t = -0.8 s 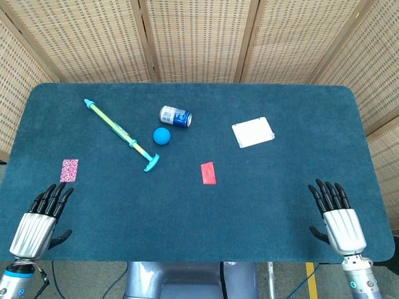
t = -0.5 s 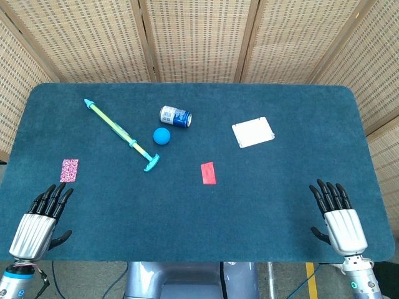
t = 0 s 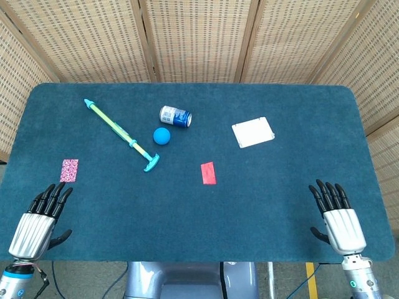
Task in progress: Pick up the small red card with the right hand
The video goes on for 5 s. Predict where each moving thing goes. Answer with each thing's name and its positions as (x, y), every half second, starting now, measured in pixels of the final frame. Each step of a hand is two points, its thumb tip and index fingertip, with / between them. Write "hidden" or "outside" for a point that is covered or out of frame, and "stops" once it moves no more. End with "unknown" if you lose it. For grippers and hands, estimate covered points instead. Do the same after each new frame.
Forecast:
left robot hand: (71, 230)/(72, 188) (71, 230)/(72, 188) (68, 227)/(67, 184) (64, 223)/(60, 180) (59, 219)/(52, 175) (56, 217)/(49, 173) (56, 216)/(49, 172) (56, 215)/(49, 171) (57, 216)/(51, 172) stops
right robot hand: (311, 228)/(309, 186) (310, 228)/(309, 186) (283, 212)/(280, 170) (251, 200)/(246, 158) (222, 192)/(217, 153) (213, 188)/(210, 150) (209, 187)/(208, 150) (208, 184)/(206, 149) (209, 168)/(204, 142) (212, 178)/(208, 145) (211, 188)/(208, 151)

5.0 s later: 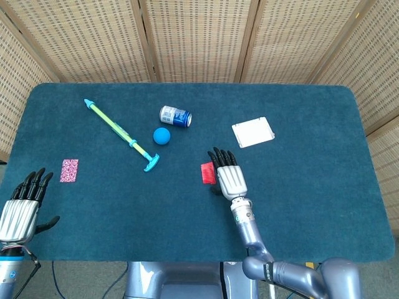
small red card: (208, 173) (208, 173) (208, 173) (209, 173) (209, 171) (208, 170) (207, 168) (205, 161) (200, 151) (215, 161) (238, 185)
right robot hand: (211, 188)/(208, 151) (208, 186)/(205, 151) (206, 184)/(204, 154) (206, 181)/(207, 167) (208, 178)/(209, 171) (209, 177)/(208, 174) (206, 173)/(206, 169) (203, 162)/(202, 158) (203, 152)/(202, 148) (221, 163)/(220, 159) (247, 188)/(247, 183)

